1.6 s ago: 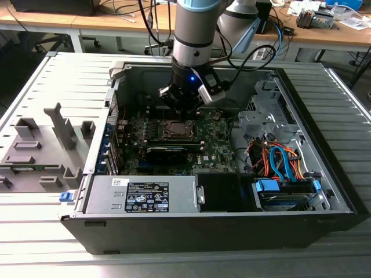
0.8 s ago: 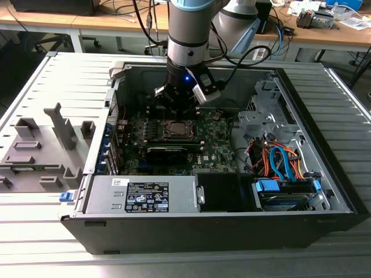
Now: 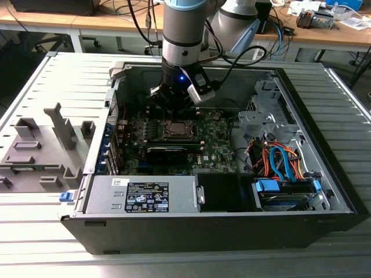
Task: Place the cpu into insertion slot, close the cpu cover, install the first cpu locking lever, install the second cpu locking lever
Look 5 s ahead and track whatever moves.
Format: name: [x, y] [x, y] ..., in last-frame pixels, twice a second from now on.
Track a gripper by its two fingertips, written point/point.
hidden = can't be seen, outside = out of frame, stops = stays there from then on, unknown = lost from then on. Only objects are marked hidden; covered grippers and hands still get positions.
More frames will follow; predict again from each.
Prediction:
gripper: [174, 119]/[174, 119] [171, 119]/[171, 119] [169, 119]/[169, 119] [168, 119]/[168, 119] [168, 119]/[168, 119] [164, 118]/[164, 118] [161, 118]/[160, 118] [158, 117]/[158, 117] [158, 114]/[158, 114] [158, 112]/[157, 112] [157, 109]/[157, 109]

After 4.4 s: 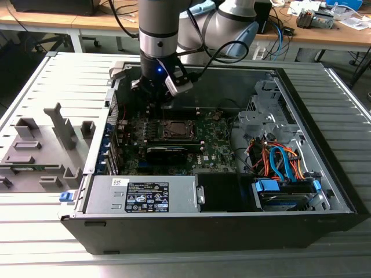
metal CPU locking lever: [163, 114] [163, 114] [163, 114] [163, 114] [163, 114] [165, 114] [169, 114] [172, 114] [175, 115] stops
gripper: [158, 112]/[157, 112] [157, 110]/[157, 110] [157, 107]/[157, 107] [157, 107]/[157, 107] [157, 107]/[157, 107] [159, 107]/[159, 107] [161, 107]/[161, 107] [163, 107]/[163, 107] [164, 107]/[164, 107] [164, 107]/[164, 107] [167, 110]/[167, 110]

